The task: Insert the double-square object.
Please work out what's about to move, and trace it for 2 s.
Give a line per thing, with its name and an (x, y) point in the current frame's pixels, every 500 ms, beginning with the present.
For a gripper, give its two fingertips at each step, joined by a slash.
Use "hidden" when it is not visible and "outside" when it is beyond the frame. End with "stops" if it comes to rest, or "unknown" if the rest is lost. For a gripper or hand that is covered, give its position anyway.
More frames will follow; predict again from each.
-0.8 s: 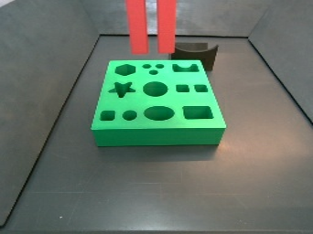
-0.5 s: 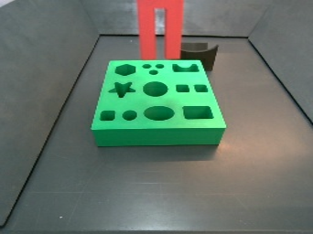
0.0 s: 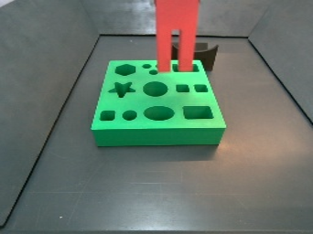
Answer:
red double-square peg: (177, 24) (194, 42) (201, 48) (190, 55) (197, 70)
robot gripper: (155, 7)/(200, 5) (172, 29)/(216, 24) (179, 37)/(223, 31) (169, 45)/(211, 40) (177, 61)/(218, 57)

